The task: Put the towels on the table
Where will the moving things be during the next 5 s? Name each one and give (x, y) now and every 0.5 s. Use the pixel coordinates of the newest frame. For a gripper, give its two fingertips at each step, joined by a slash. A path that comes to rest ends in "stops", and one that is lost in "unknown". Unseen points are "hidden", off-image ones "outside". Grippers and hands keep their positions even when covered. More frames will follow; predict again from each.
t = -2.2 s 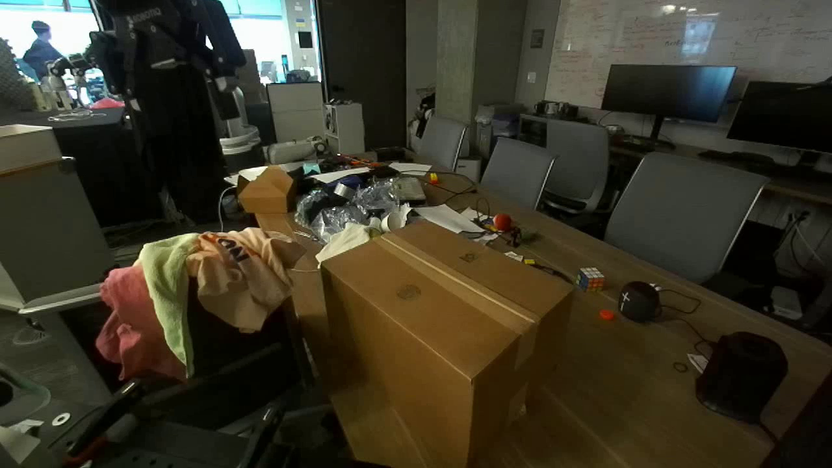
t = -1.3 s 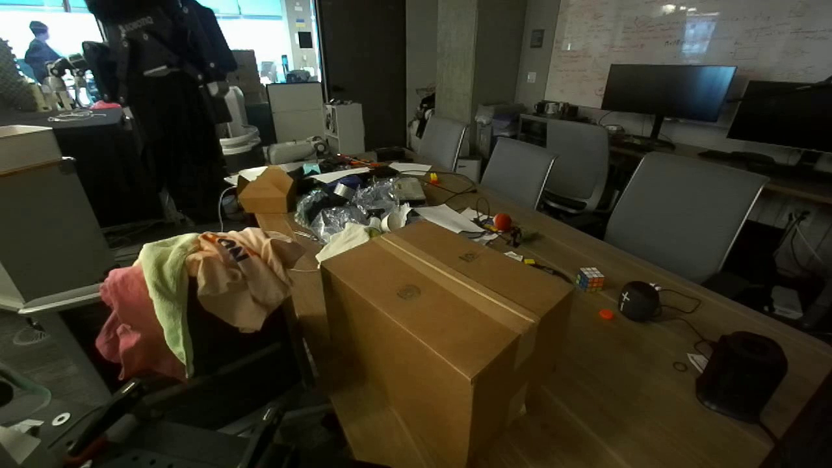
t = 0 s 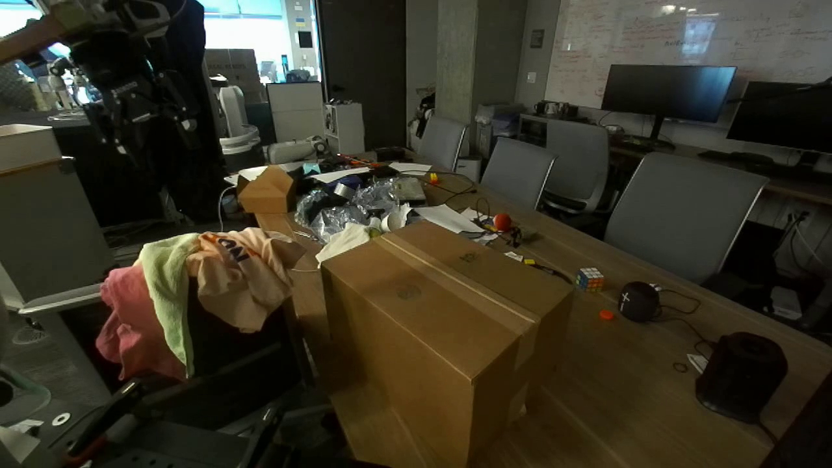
gripper: (194, 147)/(147, 165) (207, 144)/(169, 162) (211, 159)/(176, 173) (221, 179)/(188, 191) (236, 196)/(204, 205) (225, 211)/(194, 218) (229, 222)/(196, 228) (234, 231)/(199, 234) (245, 240)/(209, 243) (242, 249)/(222, 250) (236, 246)/(233, 246)

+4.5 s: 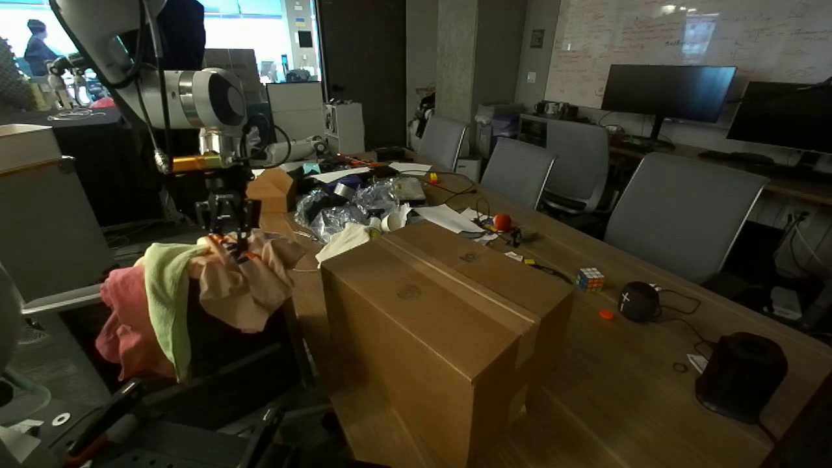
peach printed cloth: (244, 278) (244, 274) (243, 265) (243, 236) (248, 184) (281, 147) (351, 139) (392, 132) (420, 128) (444, 182) (459, 296)
gripper: (243, 249)/(221, 250) (236, 246)/(233, 247) (239, 228)/(237, 229) (231, 191)/(229, 192) (234, 137)/(233, 138) (264, 93)/(263, 94) (344, 75)/(343, 76) (385, 82)/(384, 84) (413, 59)/(412, 60) (430, 55)/(426, 61) (411, 83)/(395, 101)

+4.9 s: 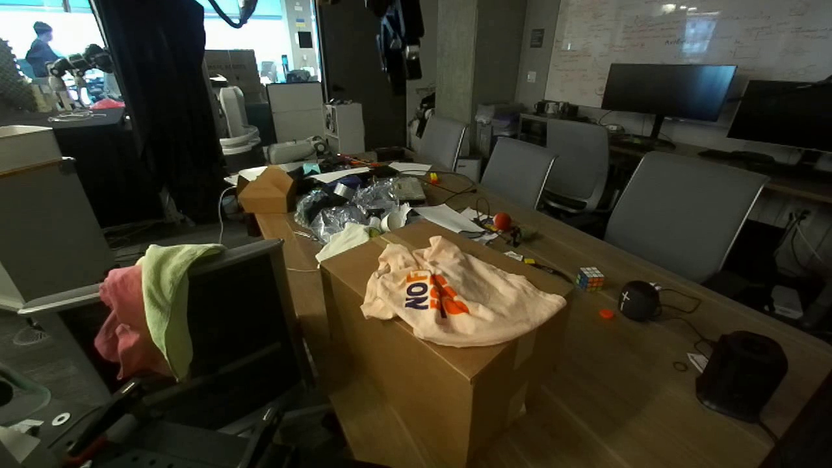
gripper: (416, 80)/(402, 97) (349, 100)/(324, 122) (252, 113)/(220, 142) (207, 138)/(170, 171) (212, 160)/(176, 182) (205, 180)/(168, 193) (184, 211)/(144, 219) (169, 224)/(125, 228) (166, 230)/(121, 233) (190, 242)/(148, 252) (190, 252)/(149, 263)

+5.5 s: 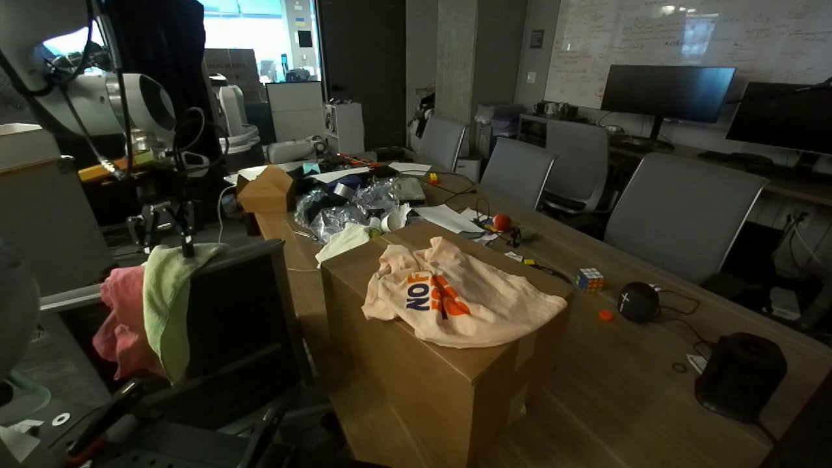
light green towel: (170, 302) (177, 296) (201, 267) (217, 225) (256, 182) (313, 160) (370, 138) (398, 166) (408, 227) (417, 289) (420, 309)
gripper: (190, 255)/(161, 263) (190, 253)/(184, 255) (207, 223)/(205, 224) (211, 176)/(209, 177) (253, 130)/(251, 132) (327, 100)/(325, 101) (372, 86)/(371, 87) (415, 65)/(414, 67) (403, 94)/(399, 107) (343, 108)/(327, 131) (250, 124)/(225, 152)

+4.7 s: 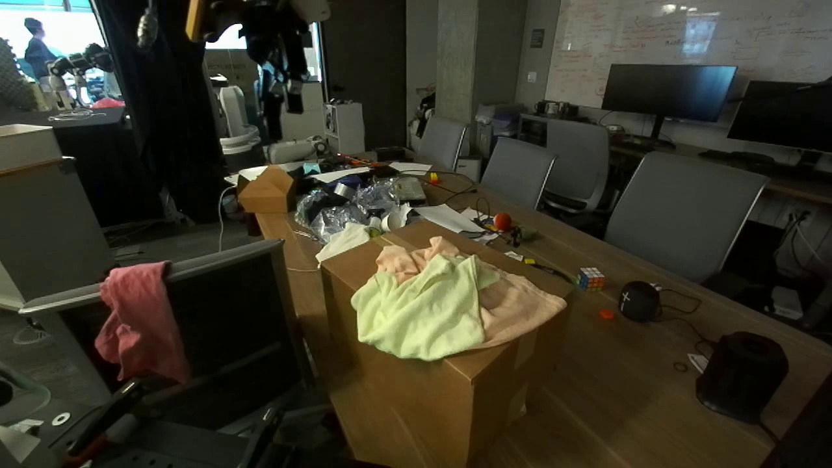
gripper: (295, 114)/(276, 139) (222, 139)/(190, 168) (188, 172)/(143, 203) (174, 192)/(129, 220) (170, 193)/(130, 210) (162, 208)/(123, 223) (149, 228)/(106, 246) (133, 235)/(85, 256) (140, 233)/(93, 253) (166, 236)/(117, 254) (171, 240)/(123, 255)

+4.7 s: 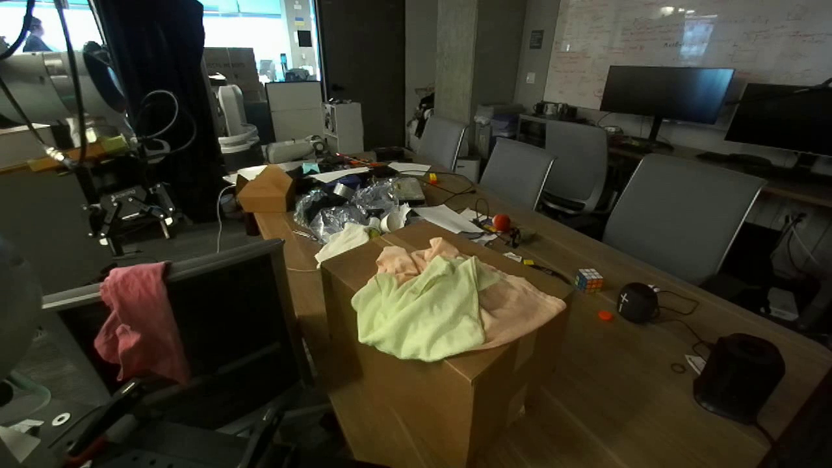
pink towel: (140, 325) (140, 325) (142, 325) (146, 326) (160, 309) (181, 278) (205, 226) (255, 175) (318, 140) (368, 131) (413, 171)
gripper: (171, 238)/(123, 254) (170, 244)/(122, 258) (172, 257)/(125, 272) (169, 265)/(133, 276) (161, 268)/(152, 271) (181, 239)/(175, 242) (196, 178)/(192, 181) (245, 118)/(241, 121) (312, 91)/(308, 94) (360, 78)/(358, 81) (414, 48)/(412, 49)

